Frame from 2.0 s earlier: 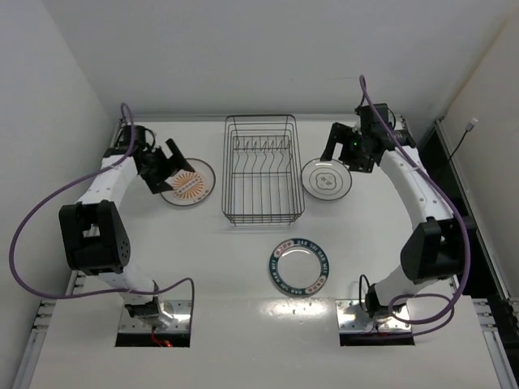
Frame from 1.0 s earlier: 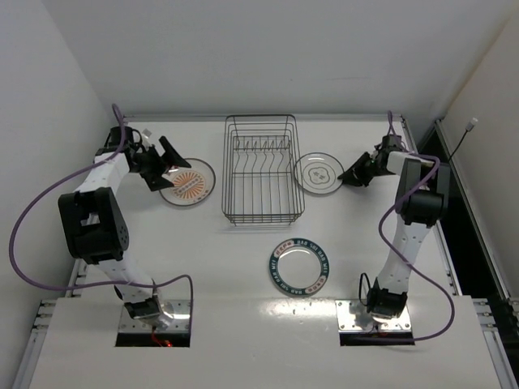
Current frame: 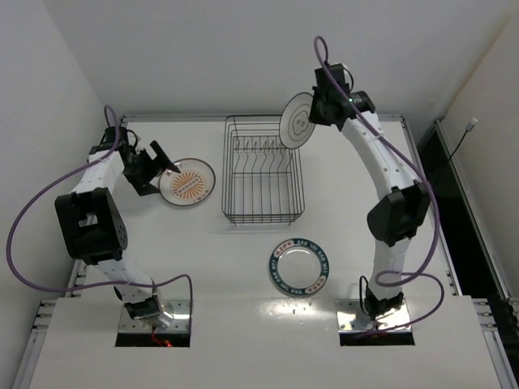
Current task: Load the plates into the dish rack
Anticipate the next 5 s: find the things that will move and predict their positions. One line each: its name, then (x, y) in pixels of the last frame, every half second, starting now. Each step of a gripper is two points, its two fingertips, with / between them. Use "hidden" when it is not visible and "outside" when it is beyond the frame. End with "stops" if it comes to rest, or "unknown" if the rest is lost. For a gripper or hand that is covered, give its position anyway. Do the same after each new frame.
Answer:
white plate with thin dark rings: (298, 121) (297, 135) (289, 143) (288, 148) stops
orange sunburst plate: (187, 182) (187, 182) (187, 182) (189, 181) (197, 174) (195, 146) (214, 141) (233, 138) (255, 132) (279, 138) (283, 143)
robot's left gripper: (161, 190)/(179, 172) (155, 196)/(175, 178) (163, 195)/(175, 184) (169, 206)/(175, 201) (174, 188)/(174, 188) (174, 156)/(174, 156) (192, 151)/(192, 151) (205, 154)/(206, 150) (185, 159)/(196, 141) (178, 168)/(190, 149) (179, 177)/(191, 158)
robot's right gripper: (316, 117)/(316, 117) (313, 127)/(313, 127) (292, 139)/(296, 139) (296, 127)/(304, 127) (295, 131)/(309, 133) (261, 145)/(267, 152) (246, 142)/(252, 148) (246, 150)/(246, 151) (288, 118)/(289, 118) (299, 139)/(300, 139) (293, 143)/(293, 143)

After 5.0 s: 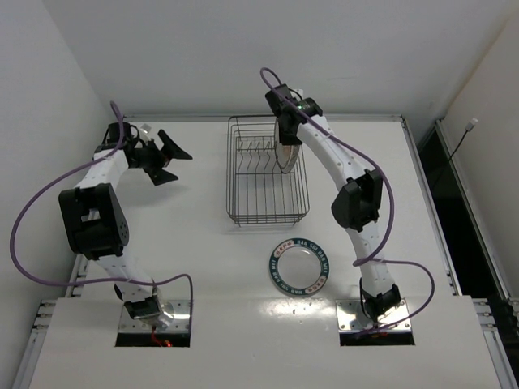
green-rimmed plate: (298, 267) (298, 267) (298, 267) (290, 267) (294, 258) (304, 200) (289, 136) (278, 133) (279, 132) (275, 138) (273, 144)
robot's left gripper: (179, 177)/(191, 158) (178, 177)/(191, 158) (177, 180)/(189, 161) (176, 183)/(189, 164) (173, 191)/(187, 172) (165, 195)/(182, 177) (163, 196)/(180, 177) (145, 197)/(166, 180) (142, 200)/(164, 182) (141, 206)/(164, 189) (145, 208)/(167, 191)
robot's right gripper: (293, 143)/(293, 143) (292, 137)/(303, 137) (324, 208)/(343, 212) (310, 262)/(317, 268) (317, 261)/(317, 261) (337, 202)/(337, 202) (296, 132)/(296, 132) (293, 125)/(293, 125) (293, 121)/(293, 121) (283, 131)/(283, 131) (265, 156)/(282, 155)

